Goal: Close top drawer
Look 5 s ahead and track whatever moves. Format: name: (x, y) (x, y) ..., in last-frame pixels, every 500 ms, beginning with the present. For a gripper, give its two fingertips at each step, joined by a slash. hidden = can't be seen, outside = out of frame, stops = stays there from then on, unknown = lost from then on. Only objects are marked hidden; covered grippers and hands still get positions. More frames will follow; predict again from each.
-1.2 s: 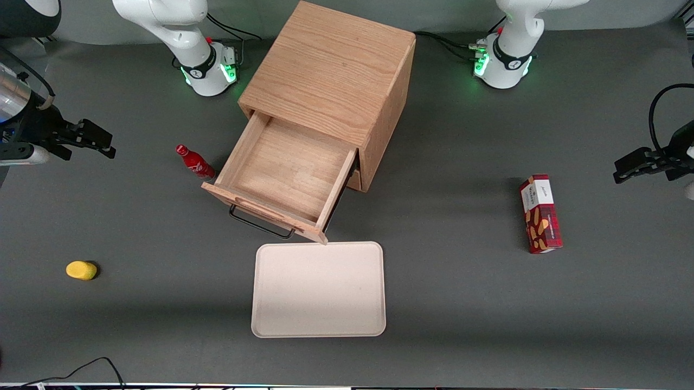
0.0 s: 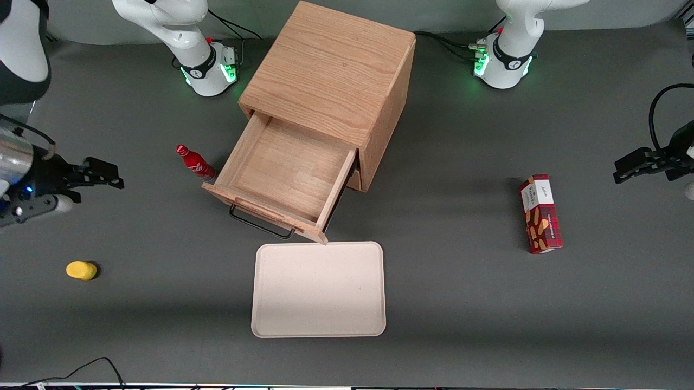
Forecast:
wooden top drawer: (287, 171) (287, 171) (287, 171) (287, 171) (287, 171) (287, 171) (287, 171) (287, 171) (289, 169) (292, 163) (295, 157)
gripper: (83, 198)/(122, 185) (148, 224)/(179, 200) (197, 246)/(219, 215) (228, 246)/(247, 215) (230, 248)/(250, 217) (232, 247)/(250, 217) (233, 248)/(251, 218) (239, 250)/(257, 221) (244, 251)/(262, 222) (247, 247)/(265, 217) (251, 236)/(268, 206)

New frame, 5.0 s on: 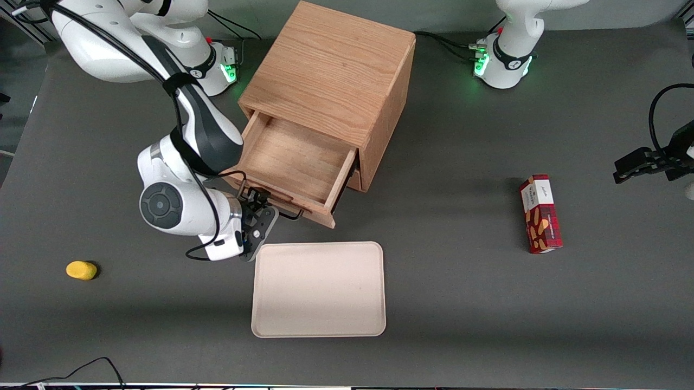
wooden top drawer: (295, 157) (302, 143) (311, 126) (317, 114) (320, 109) stops
gripper: (251, 235)/(268, 205) (261, 220)/(277, 189) (274, 202)/(289, 172) (286, 188)/(300, 158) (289, 181)/(304, 151) (289, 181)/(303, 152) (290, 181)/(304, 151) (289, 179)/(304, 148) (274, 176)/(292, 145) (201, 182)/(230, 153) (109, 174)/(148, 159)

